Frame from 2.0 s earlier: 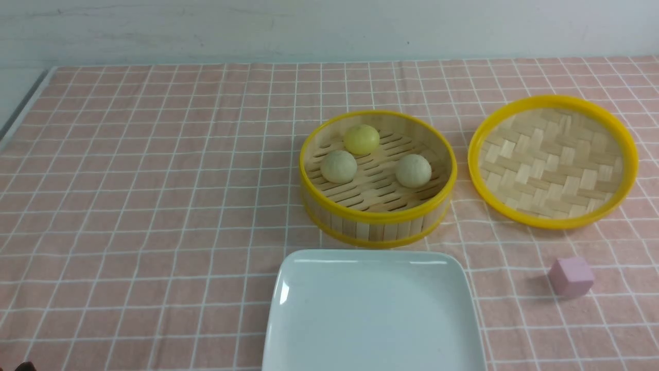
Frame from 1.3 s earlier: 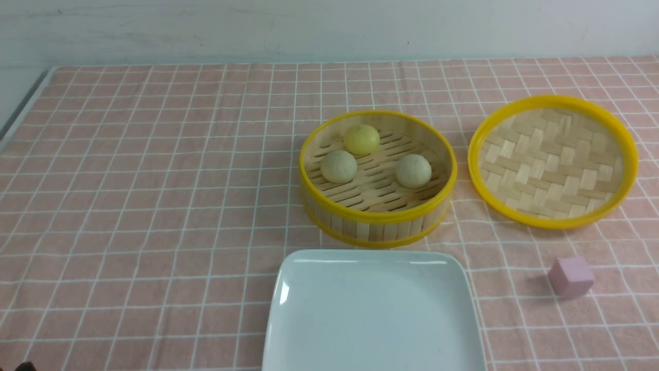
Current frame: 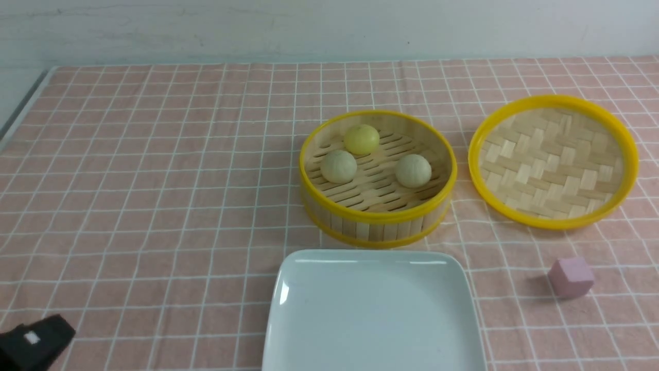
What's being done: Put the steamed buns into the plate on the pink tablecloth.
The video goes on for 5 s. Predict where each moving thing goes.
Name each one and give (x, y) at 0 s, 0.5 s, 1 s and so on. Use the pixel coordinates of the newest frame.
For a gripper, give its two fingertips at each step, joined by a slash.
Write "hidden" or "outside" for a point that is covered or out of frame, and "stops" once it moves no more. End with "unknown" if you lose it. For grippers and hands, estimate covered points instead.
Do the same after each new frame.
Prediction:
white steamed bun: (413, 170) (413, 170) (413, 170) (412, 172) (430, 196) (430, 286) (430, 317) stops
robot's left gripper: (50, 327)/(53, 324) (112, 342)/(112, 342) (114, 340)/(116, 338) (112, 334)/(116, 332) (111, 327)/(116, 324) (108, 325)/(117, 319) (108, 275)/(125, 267) (256, 200)/(256, 200) (329, 142)/(351, 143) (326, 161)/(336, 163) (324, 117)/(325, 117)
robot's right gripper: outside (512, 269)/(516, 270) (415, 163)/(435, 161) (407, 173)/(416, 171) (427, 183)/(429, 182) (415, 304)/(430, 298) (539, 238)/(542, 237) outside outside outside outside

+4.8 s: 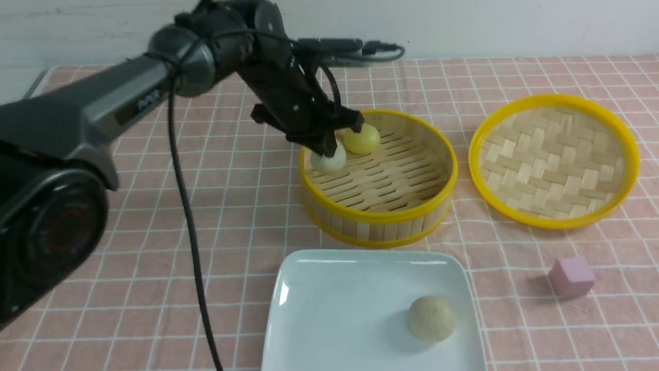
white steamed bun: (328, 156) (337, 205) (340, 305) (336, 310) stops
yellow steamed bun: (361, 139) (361, 139) (361, 139) (361, 139) (361, 139) (365, 139) (327, 116) (331, 209) (372, 353) (377, 353) (382, 353)
robot's left gripper: (332, 150)/(334, 150) (333, 176)/(335, 176) (337, 289)/(350, 291) (343, 149)/(354, 149) (354, 118)/(367, 115) (363, 142)/(368, 141) (330, 41)/(332, 41) (307, 265)/(309, 265) (382, 332)/(385, 333) (377, 327)/(402, 336) (362, 309)/(402, 325)
robot's right gripper: outside outside outside outside outside (656, 289)/outside (651, 288)/outside (650, 288)/outside (649, 288)/outside outside outside

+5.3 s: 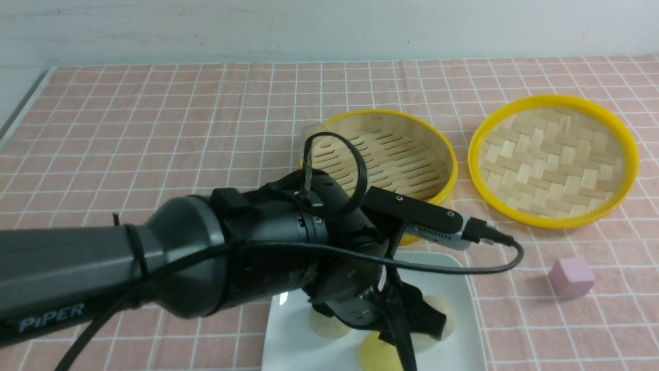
robot's left gripper: (361, 309)/(401, 325) (360, 305)/(398, 322) (361, 300)/(391, 314) (366, 236)/(366, 236) (286, 176)/(287, 176) (188, 147)/(189, 148) (24, 213)/(27, 214) (170, 279)/(172, 280) (205, 327)/(208, 329) (58, 346)/(62, 347) outside

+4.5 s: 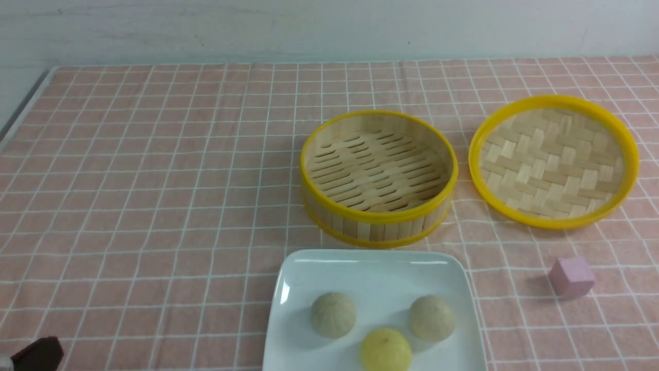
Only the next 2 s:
robot's left gripper: (58, 346)/(62, 347) outside outside outside outside

